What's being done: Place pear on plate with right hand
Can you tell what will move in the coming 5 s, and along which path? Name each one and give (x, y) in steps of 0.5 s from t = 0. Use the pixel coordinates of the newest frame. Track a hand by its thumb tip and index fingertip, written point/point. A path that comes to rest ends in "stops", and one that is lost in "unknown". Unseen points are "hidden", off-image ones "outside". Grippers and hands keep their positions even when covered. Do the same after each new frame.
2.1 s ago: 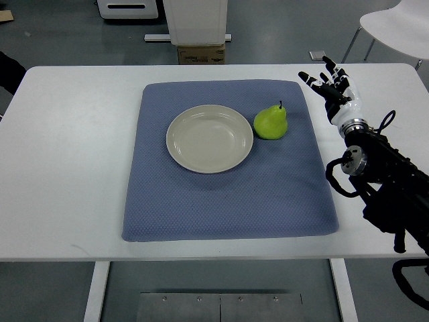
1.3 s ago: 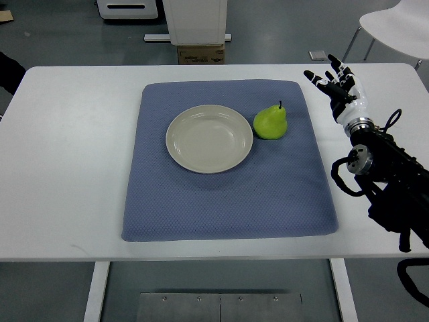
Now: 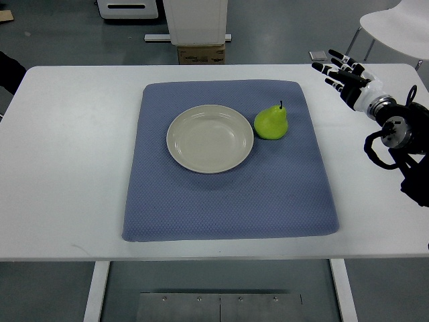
green pear: (271, 123) (271, 123) (271, 123) (271, 123) (271, 123) (271, 123) (271, 123) (271, 123) (271, 123) (271, 121) (272, 109)
black and white robot hand: (313, 65)/(330, 51) (308, 68)/(323, 47) (292, 81)/(306, 57) (273, 93)/(283, 58) (263, 107)/(271, 70) (259, 117)/(266, 79) (255, 126)/(261, 88) (256, 131)/(263, 93) (255, 135)/(263, 99) (259, 134)/(266, 102) (259, 121)/(266, 92)

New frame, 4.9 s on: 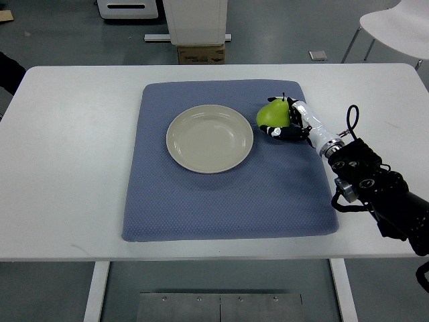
green pear: (273, 116) (265, 82) (254, 74) (229, 86) (214, 114) (214, 130) (218, 132) (215, 133) (208, 138) stops
black and white robot hand: (261, 127)/(268, 99) (252, 96)/(259, 66) (242, 89)/(247, 57) (220, 101)/(221, 69) (205, 130)/(203, 98) (205, 146)/(202, 115) (209, 148)/(207, 117) (210, 149)/(207, 114) (210, 152)/(207, 111) (225, 140)/(222, 99) (263, 109)/(270, 72)

